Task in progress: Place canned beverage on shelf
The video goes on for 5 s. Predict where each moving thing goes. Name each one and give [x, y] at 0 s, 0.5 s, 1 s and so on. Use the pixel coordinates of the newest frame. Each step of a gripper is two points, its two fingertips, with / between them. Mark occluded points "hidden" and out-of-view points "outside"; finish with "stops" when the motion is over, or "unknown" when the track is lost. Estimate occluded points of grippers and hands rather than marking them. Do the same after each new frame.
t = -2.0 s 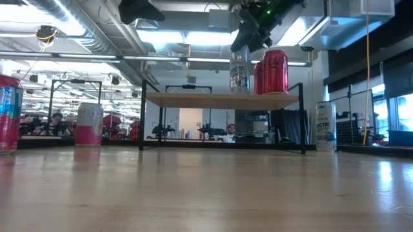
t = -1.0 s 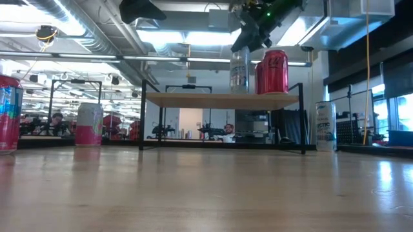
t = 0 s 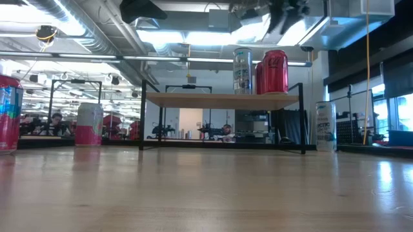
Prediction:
tall silver can: [326, 126] [326, 126] [326, 126] [326, 126] [326, 126] [327, 126] [326, 126] [321, 126] [324, 118] [339, 93] [327, 70]
robot's left gripper: [166, 17]/outside [166, 17]/outside [167, 16]/outside [167, 17]/outside [167, 17]/outside [167, 17]/outside [167, 17]/outside [167, 18]/outside [167, 18]/outside [167, 18]/outside outside
robot's right gripper: [270, 34]/[282, 36] [305, 71]/[320, 67] [311, 92]/[329, 88] [310, 97]/[329, 94] [313, 106]/[331, 100] [316, 113]/[333, 106] [314, 114]/[330, 109] [309, 113]/[326, 111] [313, 107]/[325, 105] [329, 77]/[341, 79] [329, 47]/[336, 58]

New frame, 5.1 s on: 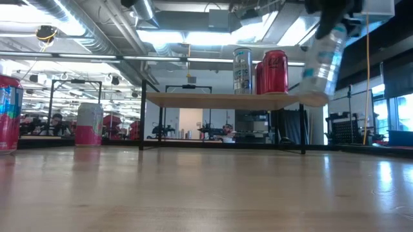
tall silver can: [323, 65] [281, 92] [239, 48] [249, 57] [252, 62] stops
robot's left gripper: outside outside outside outside outside outside outside outside outside [120, 22]/[138, 5] [86, 69]/[106, 71]
robot's right gripper: [318, 41]/[324, 53] [277, 63]/[277, 72] [240, 25]/[248, 34] [247, 38]/[258, 44] [251, 46]/[261, 49] [249, 50]/[260, 53] [243, 47]/[254, 50] [236, 4]/[247, 16] outside outside [322, 26]/[317, 38]

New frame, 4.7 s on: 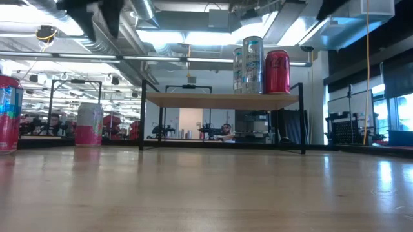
pink and white can: [89, 124] [89, 124] [89, 124] [89, 124] [90, 123] [96, 87] hidden hidden hidden hidden [208, 0]
robot's left gripper: [96, 42]/[117, 39] [84, 82]/[104, 85] [87, 99]/[104, 103] [87, 107]/[103, 111] [87, 113]/[100, 116] [88, 82]/[98, 81] [117, 24]/[125, 8] outside outside outside outside
robot's right gripper: [326, 0]/[319, 20] [320, 28]/[317, 40] [324, 32]/[321, 42] [325, 32]/[322, 42] [327, 35]/[324, 44] [333, 27]/[325, 38] outside outside outside outside outside

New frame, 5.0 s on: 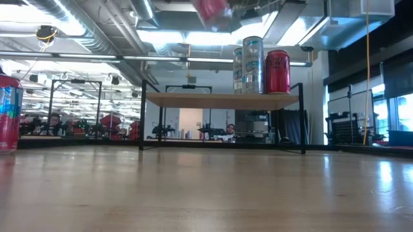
pink and white can: [208, 0] [207, 58] [211, 69] [213, 75] [213, 75] [212, 75] [212, 75] [216, 76] stops
robot's left gripper: outside [206, 46]/[213, 39] [211, 63]/[218, 58] [213, 66]/[220, 62] [213, 66]/[221, 61] [214, 64]/[223, 58] [191, 56]/[199, 49] [194, 81]/[204, 78] [198, 67]/[207, 63] [195, 16]/outside outside
robot's right gripper: outside [291, 3]/[291, 5] [295, 26]/[295, 27] [294, 26]/[295, 27] [294, 26]/[295, 27] [294, 26]/[295, 27] [294, 26]/[295, 27] [294, 26]/[294, 27] [298, 24]/[298, 25] outside [316, 10]/[314, 13]

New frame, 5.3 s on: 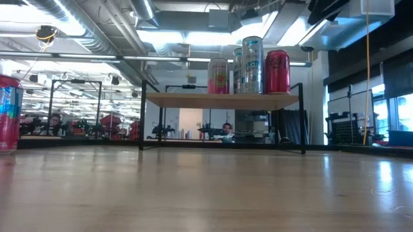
robot's right gripper: [316, 12]/[311, 23] [319, 24]/[310, 43] [322, 24]/[311, 42] [321, 25]/[310, 42] [321, 25]/[310, 42] [321, 25]/[310, 42] [320, 22]/[309, 40] outside outside outside outside

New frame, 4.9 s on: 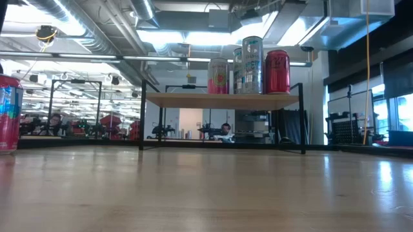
pink and white can: hidden hidden [227, 27] [223, 64] [222, 72] stops
robot's left gripper: outside outside [222, 8]/outside [222, 55]/[228, 50] [222, 59]/[228, 54] [222, 59]/[229, 54] [219, 42]/[225, 38] [163, 7]/outside [93, 9]/outside [27, 31]/[21, 6] outside
robot's right gripper: outside outside outside outside outside outside outside [282, 1]/[282, 1] [282, 5]/[283, 13] [285, 4]/[282, 15] [294, 9]/[290, 21]

